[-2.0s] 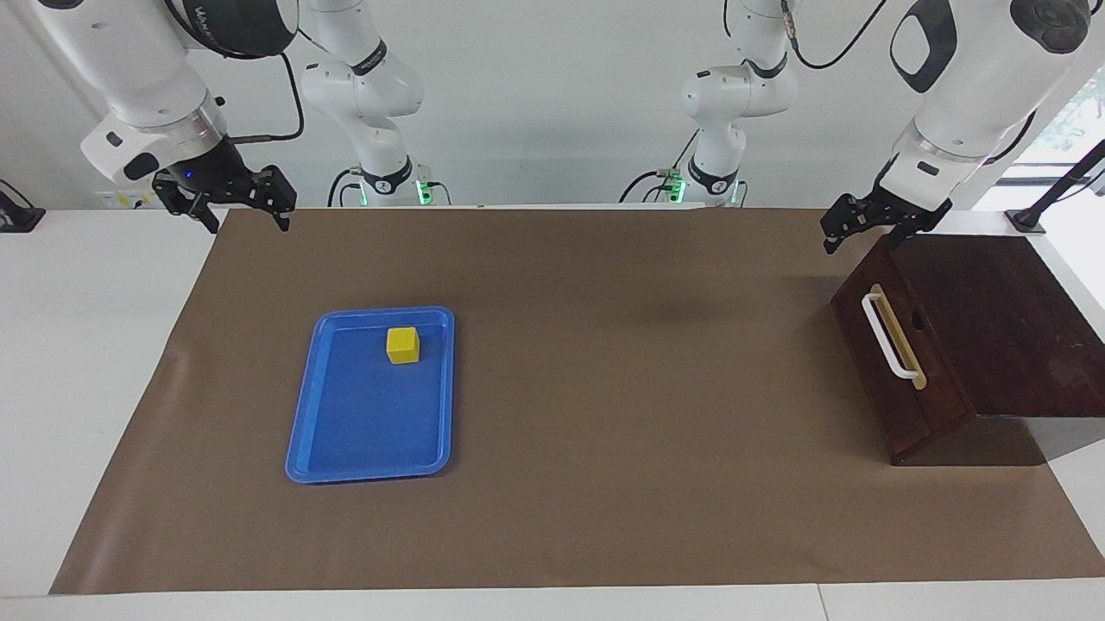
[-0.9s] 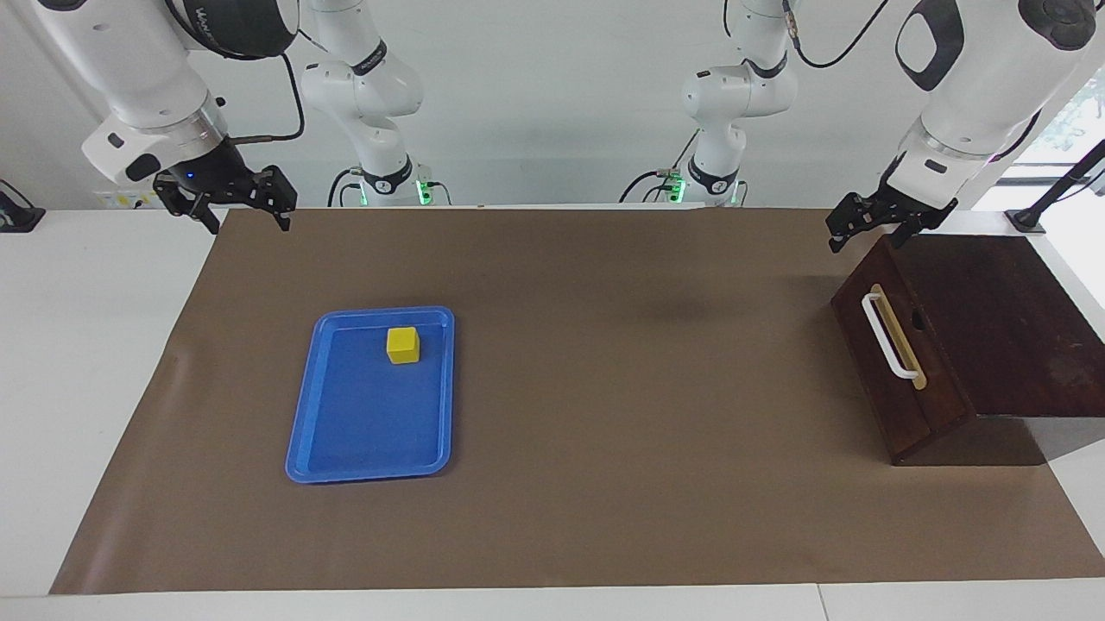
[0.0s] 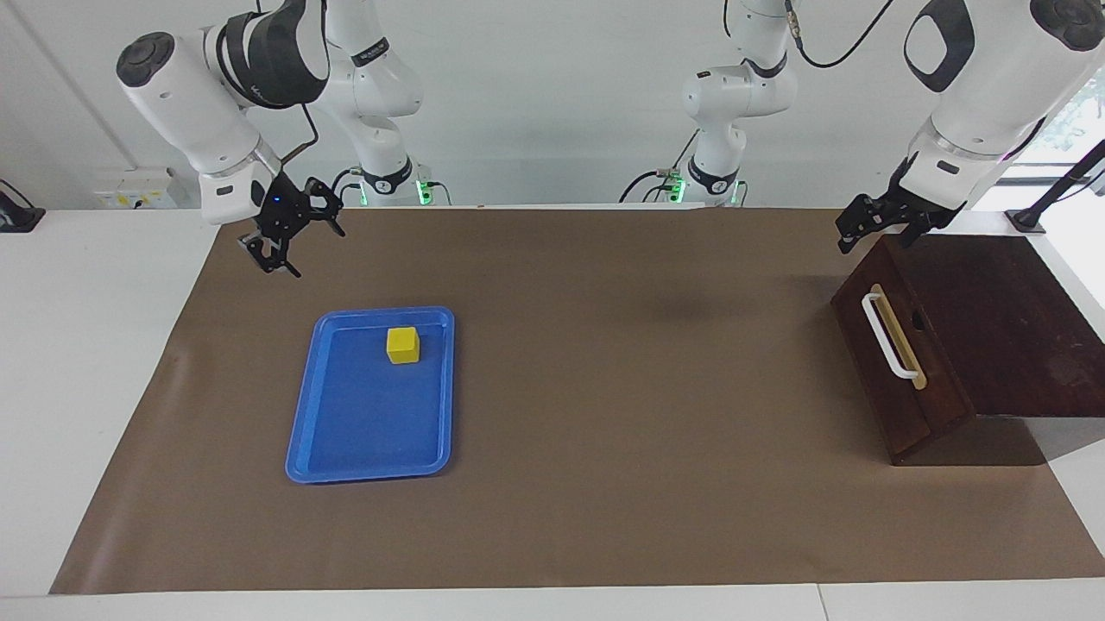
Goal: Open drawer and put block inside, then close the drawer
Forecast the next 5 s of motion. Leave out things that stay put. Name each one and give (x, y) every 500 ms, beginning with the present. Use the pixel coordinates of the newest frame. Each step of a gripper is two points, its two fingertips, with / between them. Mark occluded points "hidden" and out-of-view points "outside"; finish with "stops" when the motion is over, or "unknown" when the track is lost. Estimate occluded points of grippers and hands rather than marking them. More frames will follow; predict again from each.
yellow block: (402, 345) (402, 345) (402, 345) (402, 345) (402, 345) (402, 345) (403, 347) (405, 351) (407, 353) (419, 334) (457, 300)
robot's left gripper: (847, 249)/(902, 243) (849, 287)/(905, 279) (841, 317)/(898, 310) (836, 330)/(893, 325) (831, 342)/(888, 338) (799, 352)/(853, 345) (765, 352)/(817, 344) (846, 352)/(906, 345) (856, 356)/(916, 350) (836, 365)/(892, 358) (828, 369)/(883, 362)
robot's right gripper: (299, 274)/(339, 236) (338, 321)/(353, 276) (368, 343)/(374, 301) (381, 364)/(385, 322) (387, 368)/(388, 328) (395, 367)/(394, 328) (396, 368)/(395, 329) (398, 366)/(397, 336) (404, 363)/(403, 341) (412, 352)/(411, 328) (458, 309)/(455, 283)

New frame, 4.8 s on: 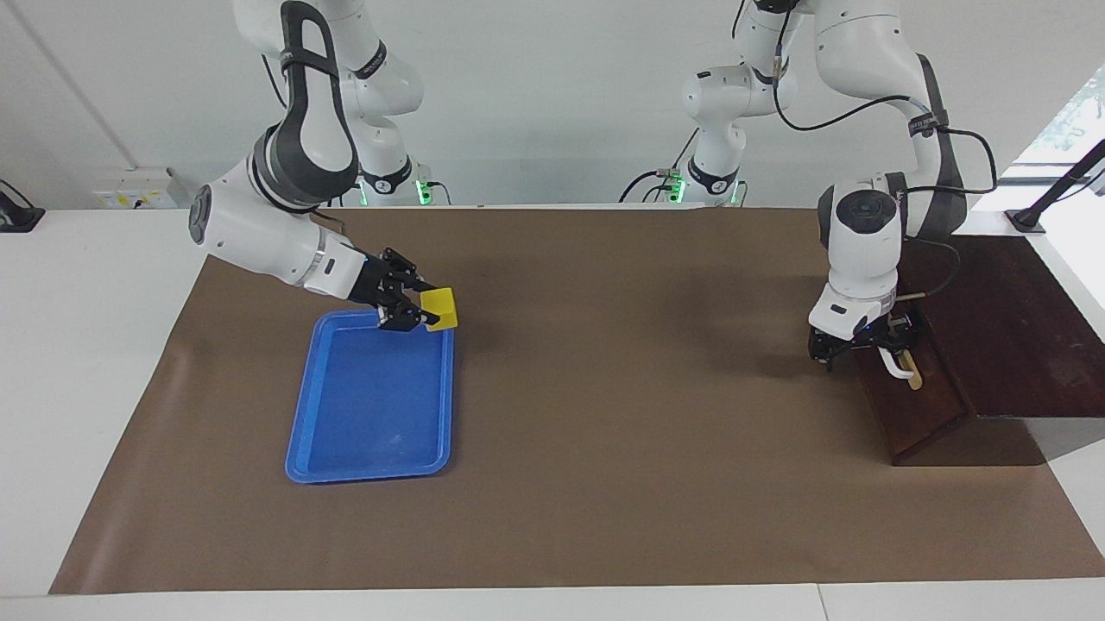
yellow block: (439, 309) (486, 286) (501, 282) (502, 284) (512, 293) (521, 295) (540, 291) (548, 291) (549, 291) (554, 291) (560, 291)
wooden drawer with white handle: (950, 340) (896, 340) (863, 340) stops
robot's left gripper: (833, 368)/(888, 361) (771, 369)/(823, 362) (730, 368)/(781, 361) (736, 360)/(788, 350) (731, 344)/(778, 325) (692, 330)/(705, 290) (624, 306)/(615, 264) (569, 302)/(556, 263) (563, 300)/(554, 275) stops
robot's right gripper: (436, 321)/(434, 296) (486, 298)/(484, 271) (501, 292)/(499, 265) (504, 292)/(502, 264) (511, 304)/(508, 278) (516, 306)/(513, 281) (543, 299)/(537, 276) (550, 298)/(544, 275) (549, 299)/(543, 276) (549, 299)/(543, 276) (547, 305)/(540, 264)

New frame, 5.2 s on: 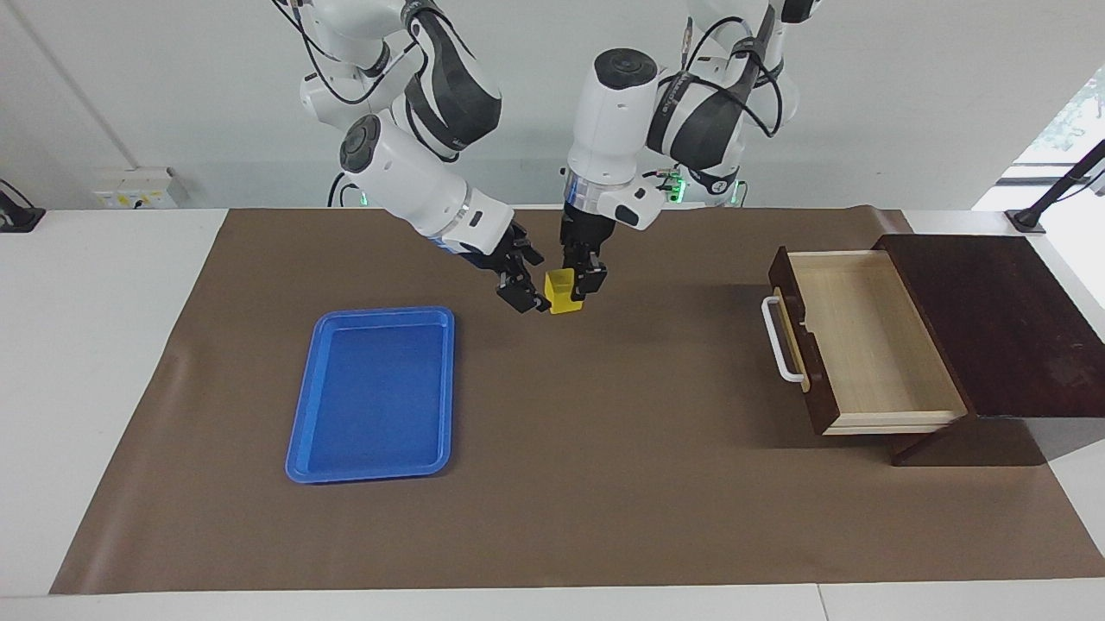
yellow block: (563, 291) (728, 275) (842, 294) (835, 308) (832, 309) (832, 309) (846, 309) hidden hidden hidden hidden
wooden drawer with white handle: (863, 342) (863, 342) (863, 342) (863, 342) (863, 342) (863, 342) (874, 342) (933, 340) (948, 340) stops
robot's left gripper: (577, 299)/(568, 276) (745, 275)/(732, 249) (881, 304)/(866, 279) (850, 319)/(840, 294) (878, 313)/(857, 271) (783, 341)/(771, 297) (811, 352)/(796, 310) (897, 348)/(875, 306) (916, 343)/(896, 301) (861, 252)/(889, 220) (840, 245)/(887, 229)
robot's right gripper: (546, 306)/(540, 264) (523, 310)/(519, 266) (438, 331)/(447, 282) (348, 316)/(376, 268) (304, 295)/(345, 250) (258, 256)/(316, 225) (233, 233)/(295, 226) (227, 238)/(288, 238) stops

